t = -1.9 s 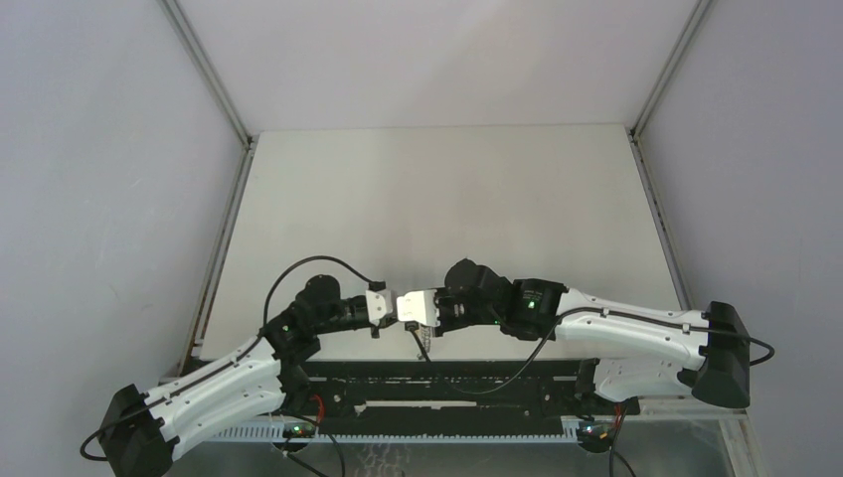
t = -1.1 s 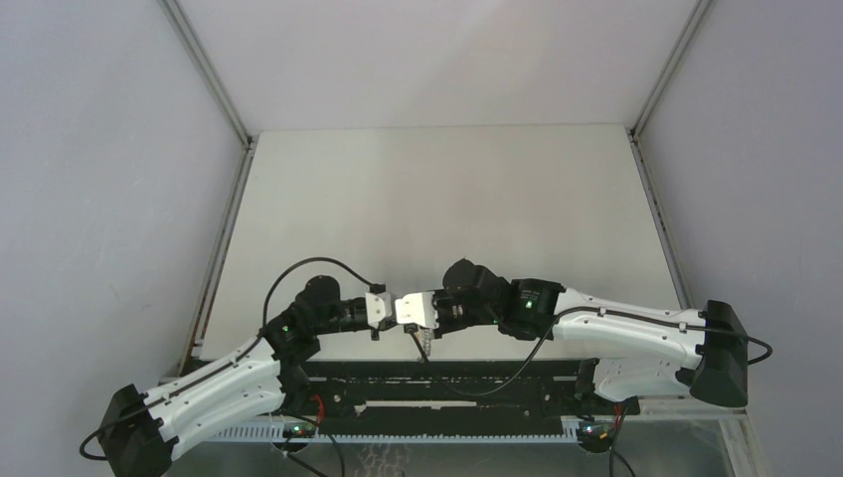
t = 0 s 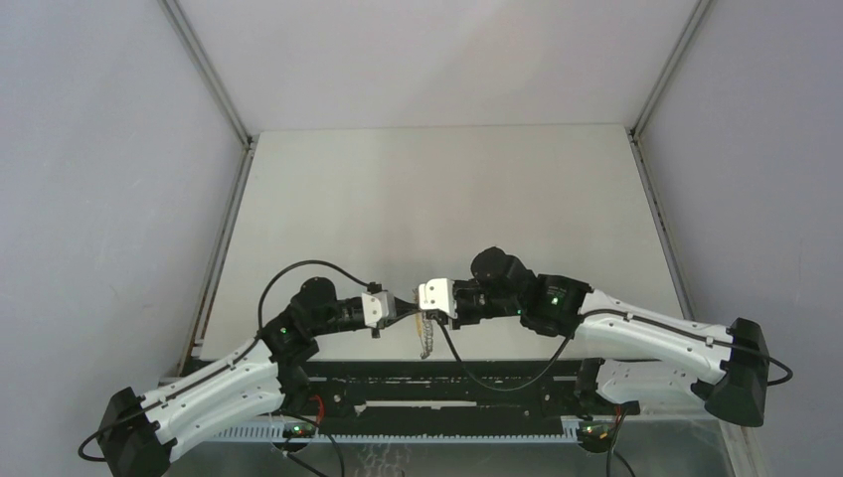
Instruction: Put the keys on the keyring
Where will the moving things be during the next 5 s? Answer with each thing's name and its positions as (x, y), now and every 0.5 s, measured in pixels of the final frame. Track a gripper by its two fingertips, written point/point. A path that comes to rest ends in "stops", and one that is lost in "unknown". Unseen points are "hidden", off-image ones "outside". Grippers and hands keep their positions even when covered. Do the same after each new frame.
robot's right gripper: (433, 310)/(432, 302) (428, 307)/(427, 301) (427, 306)/(427, 303) (427, 306)/(427, 305) (427, 308)/(427, 308) (427, 308)/(427, 308) (427, 307)/(427, 306) (426, 307)/(426, 306) (425, 308)/(425, 307) (425, 307)/(425, 307) (440, 296)/(440, 286)

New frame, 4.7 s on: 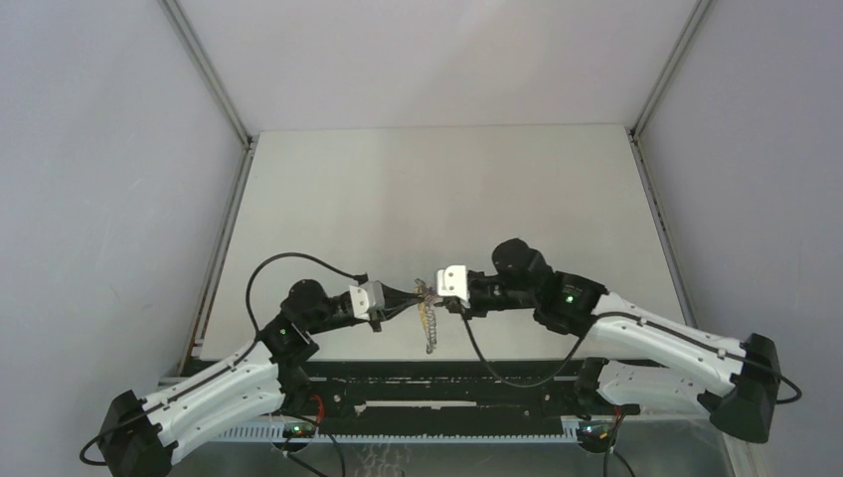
large keyring with yellow band: (427, 315) (429, 311) (430, 310) (431, 311) (430, 313) (431, 312) (434, 310) (439, 312) stops
robot's left gripper: (423, 297)/(423, 297) (423, 293)/(423, 293) (425, 294)/(425, 294) (426, 295)/(426, 295) (426, 296)/(426, 296) (422, 294)/(424, 307) (425, 285)/(429, 299) (433, 286)/(435, 291) (438, 288)/(439, 294) (438, 294)/(439, 297) (439, 297)/(439, 298)

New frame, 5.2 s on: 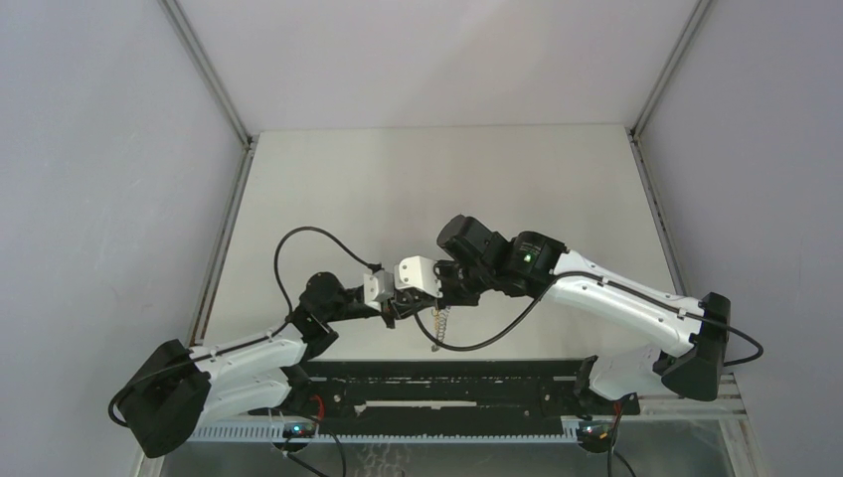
robot's left gripper: (439, 299)/(439, 299) (436, 297)/(436, 297) (433, 291)/(433, 291) (432, 289)/(432, 289) (430, 287)/(430, 287) stops
robot's right gripper: (439, 298)/(439, 297) (444, 292)/(444, 285) (444, 290)/(444, 280) (439, 287)/(439, 282) (440, 284)/(439, 284) (438, 286)/(438, 285) (452, 296)/(452, 286) (442, 284)/(442, 272) (436, 285)/(435, 275) stops

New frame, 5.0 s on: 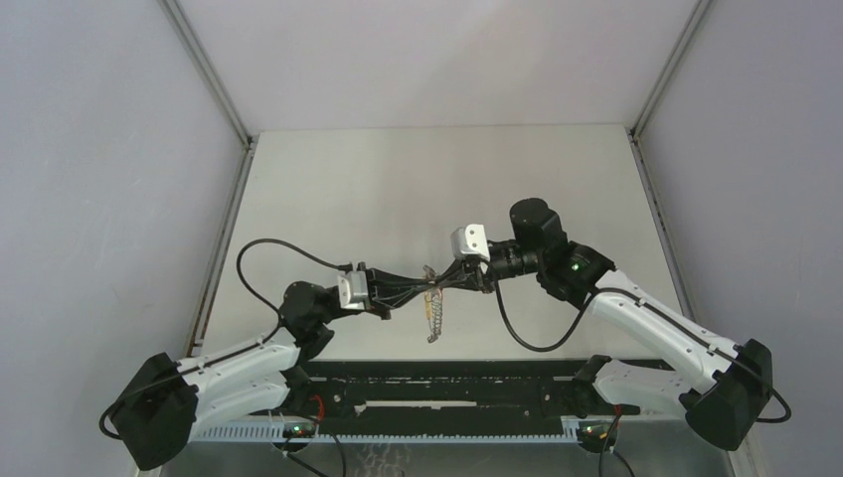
large keyring with yellow band: (433, 304) (439, 291) (437, 298) (447, 308) (449, 313) (443, 311) (441, 310) (440, 301) (439, 299) stops
key with red tag: (437, 293) (444, 278) (449, 288) (456, 292) (454, 295) (449, 296) (445, 294) (444, 289) stops
robot's right gripper: (435, 283)/(435, 282) (445, 274)/(445, 273) (450, 282)/(450, 281) (450, 287)/(450, 286) (448, 291)/(448, 290) (444, 292)/(444, 291) (441, 290)/(441, 287) (457, 281)/(458, 271) (440, 279)/(440, 272) stops

